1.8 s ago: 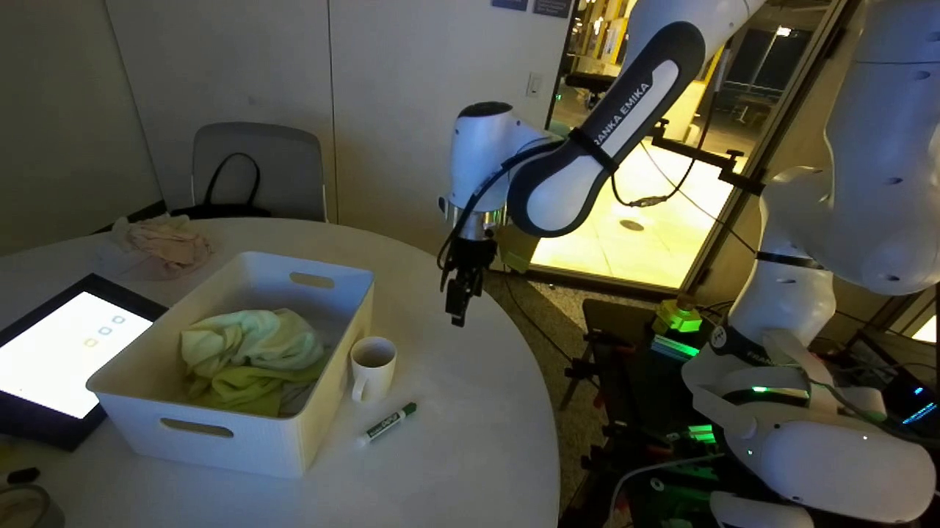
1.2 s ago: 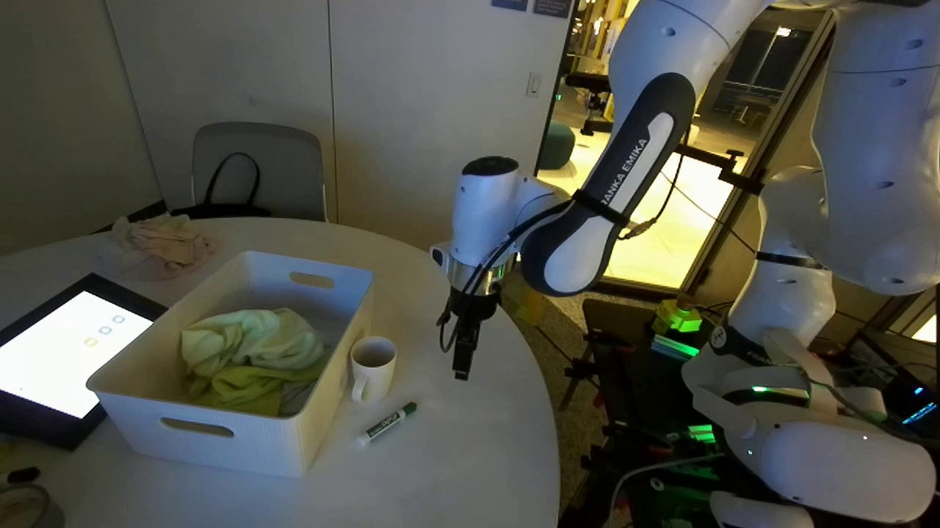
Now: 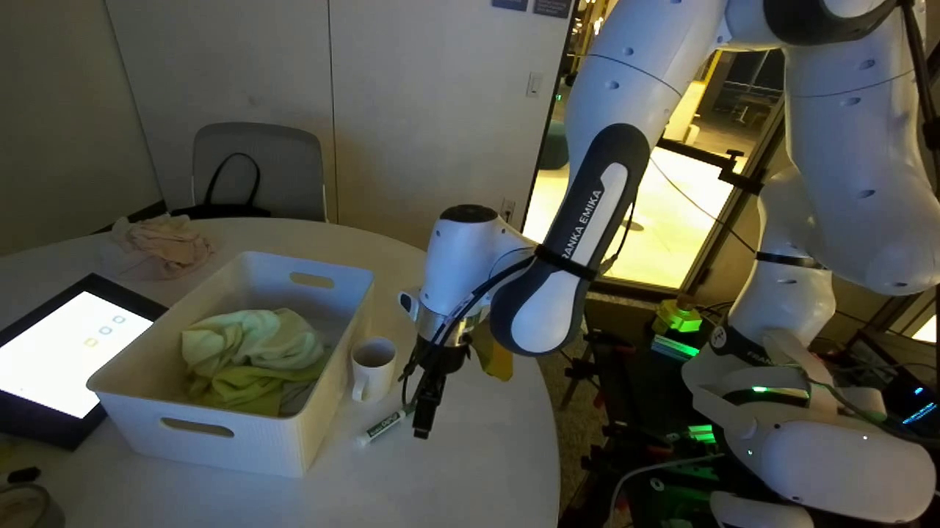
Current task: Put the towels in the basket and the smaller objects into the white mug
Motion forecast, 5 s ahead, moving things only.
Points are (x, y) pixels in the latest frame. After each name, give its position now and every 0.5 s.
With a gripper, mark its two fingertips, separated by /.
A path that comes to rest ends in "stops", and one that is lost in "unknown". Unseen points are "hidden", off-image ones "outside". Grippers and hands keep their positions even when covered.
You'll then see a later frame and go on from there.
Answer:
gripper: (431, 395)/(422, 435) (420, 403)/(409, 443) (407, 406)/(393, 444) (401, 402)/(386, 437) (399, 407)/(385, 442) (403, 408)/(389, 442) (405, 409)/(391, 443) (406, 410)/(392, 444) (411, 412)/(398, 446) (414, 417)/(403, 448) (413, 419)/(403, 448)

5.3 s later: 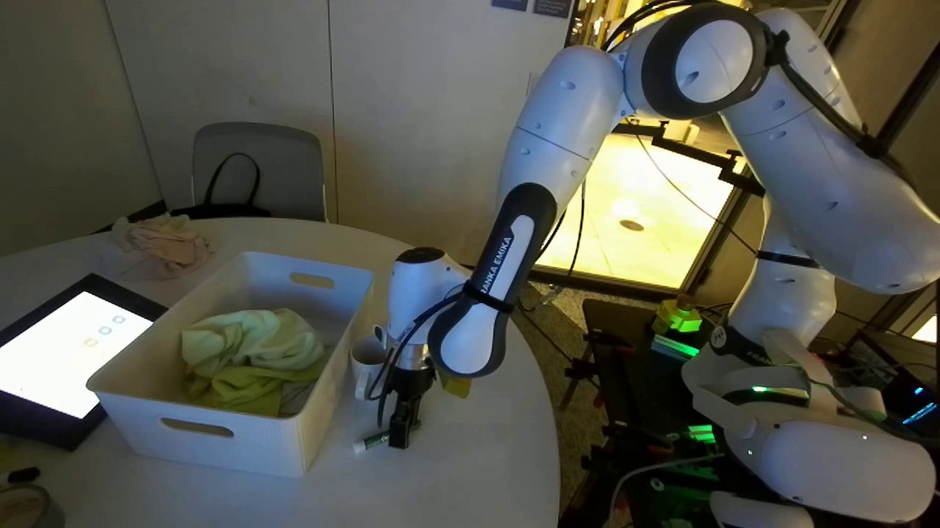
green and white marker: (386, 436) (389, 426) (393, 424) (408, 415) (419, 406) (423, 399) (423, 398) (419, 402) stops
gripper: (410, 425)/(403, 449) (407, 437)/(404, 443) (410, 439)/(410, 439) (422, 430)/(422, 430) (448, 404)/(448, 405) (456, 391)/(456, 391) (455, 384)/(455, 384) (451, 372)/(451, 373) (454, 351)/(444, 366) (464, 340)/(432, 357) (452, 366)/(406, 375)

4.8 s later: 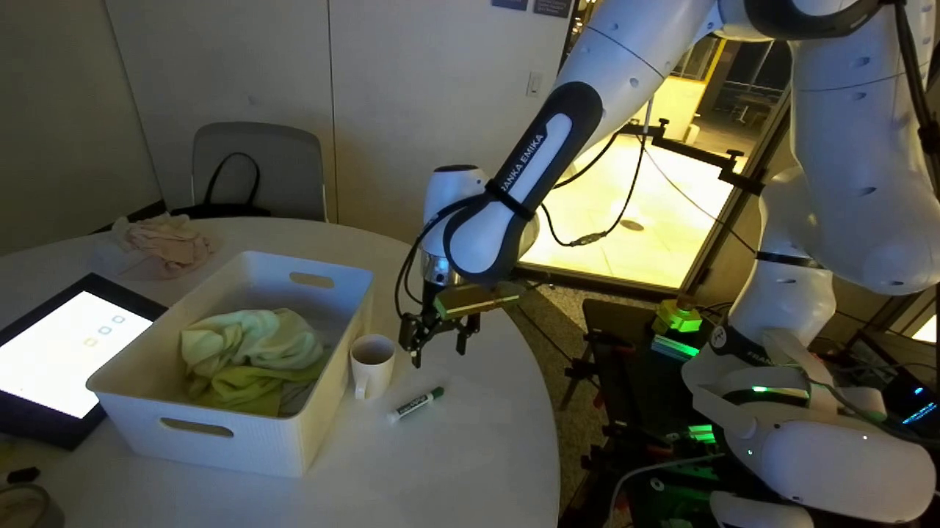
gripper: (458, 353)/(418, 365) (447, 384)/(396, 386) (455, 391)/(404, 386) (458, 396)/(410, 386) (459, 403)/(415, 389) (452, 409)/(410, 392) (449, 418)/(410, 399) (450, 428)/(412, 408) (450, 428)/(414, 408) (437, 425)/(419, 414) (431, 421)/(423, 417)

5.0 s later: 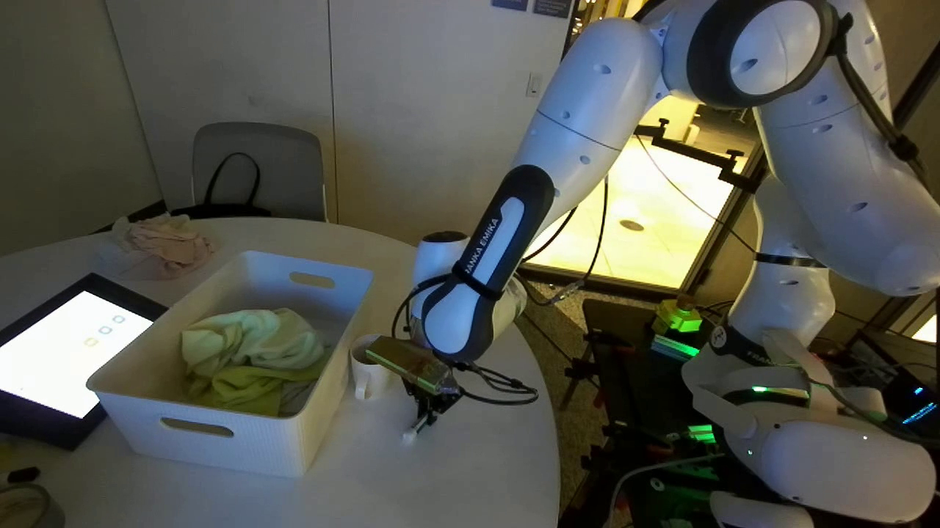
green and white marker: (423, 419) (421, 394) (419, 368) (410, 347) (396, 328) (378, 313) hidden hidden hidden hidden hidden
gripper: (431, 421)/(423, 417) (432, 416)/(424, 412) (429, 375)/(420, 372) (419, 338)/(409, 335) (403, 322)/(393, 320) (385, 309)/(375, 307) (385, 323)/(374, 322) (387, 320)/(376, 319) (378, 321)/(367, 320) (376, 322)/(366, 321) (380, 328)/(370, 327)

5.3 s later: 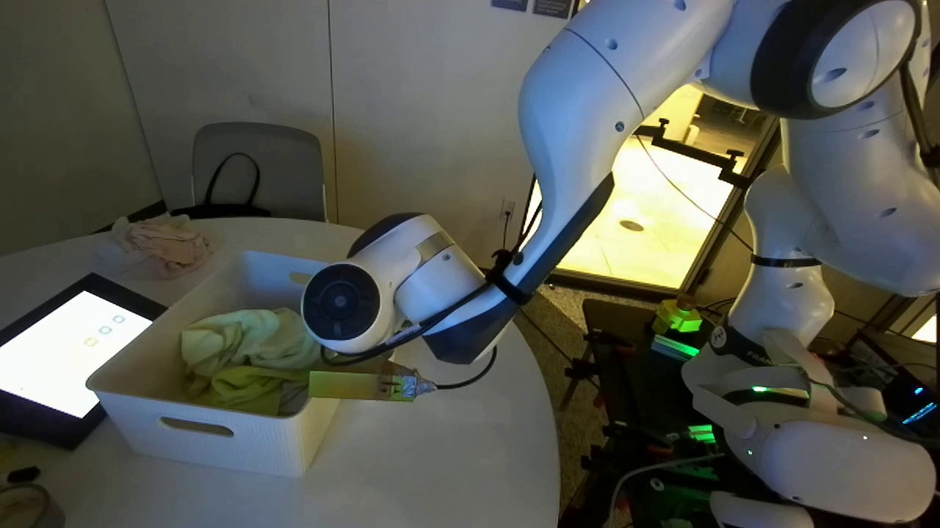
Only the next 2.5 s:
gripper: (380, 330)/(369, 329) (379, 329)/(354, 328) (378, 328)/(325, 326) (374, 301)/(317, 299) (414, 308)/(361, 313) (458, 334)/(410, 353)

